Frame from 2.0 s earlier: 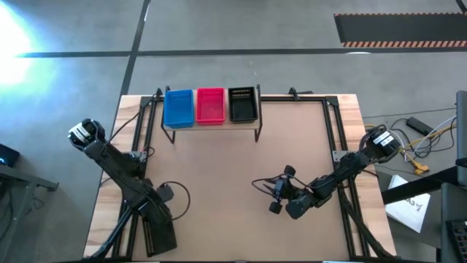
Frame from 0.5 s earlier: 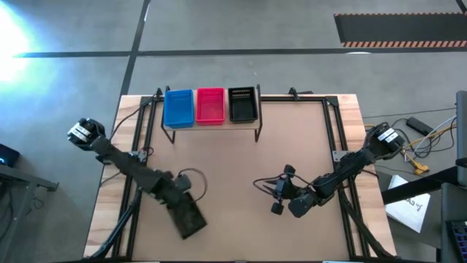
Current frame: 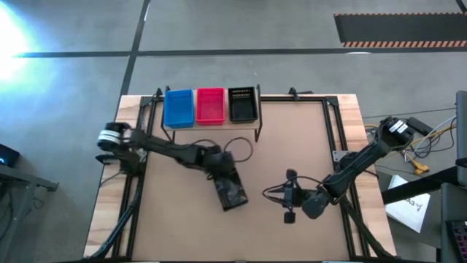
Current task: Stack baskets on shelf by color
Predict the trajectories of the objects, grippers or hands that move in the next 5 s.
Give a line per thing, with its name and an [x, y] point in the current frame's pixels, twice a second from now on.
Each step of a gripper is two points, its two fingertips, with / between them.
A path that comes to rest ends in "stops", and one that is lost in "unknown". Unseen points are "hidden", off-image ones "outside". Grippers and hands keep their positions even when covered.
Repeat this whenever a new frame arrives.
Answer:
black plastic basket: [230, 191] [244, 188] [244, 188] [244, 189] [244, 178] [245, 134] [244, 122] [243, 110] [242, 103] stops
robot's left gripper: [228, 171]/[228, 171] [247, 166]/[248, 171] [229, 160]/[231, 168] [217, 184]/[219, 192] [212, 182]/[215, 189] [212, 179]/[215, 186] stops
robot's right gripper: [268, 196]/[268, 193] [264, 206]/[263, 201] [251, 214]/[250, 204] [244, 208]/[244, 202] [246, 202]/[246, 202] [248, 138]/[248, 138] [244, 111]/[244, 111] [246, 111]/[246, 108] [253, 110]/[254, 102] [263, 98]/[264, 97] [256, 104]/[256, 104]

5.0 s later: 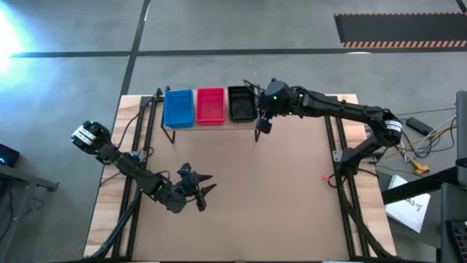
robot's left gripper: [212, 177]/[216, 184] [213, 177]/[216, 184] [213, 177]/[216, 184] [213, 176]/[216, 183] [213, 176]/[217, 183] [213, 177]/[217, 183] [213, 176]/[217, 183] [222, 169]/[223, 170] [202, 147]/[202, 147] [183, 148]/[183, 148] [185, 159]/[185, 159]
robot's right gripper: [256, 104]/[256, 104] [263, 95]/[264, 95] [258, 103]/[258, 103] [261, 97]/[261, 97] [255, 94]/[255, 93] [254, 96]/[254, 95] [276, 153]/[276, 153] [301, 165]/[301, 165] [299, 170]/[299, 170] stops

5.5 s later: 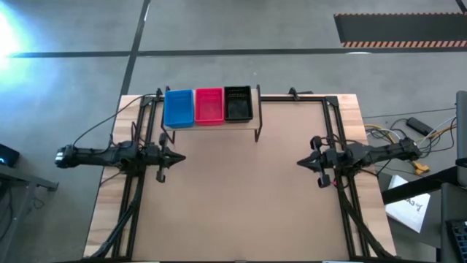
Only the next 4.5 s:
robot's right gripper: [298, 164]/[298, 164] [295, 156]/[295, 156] [295, 151]/[295, 151] stops

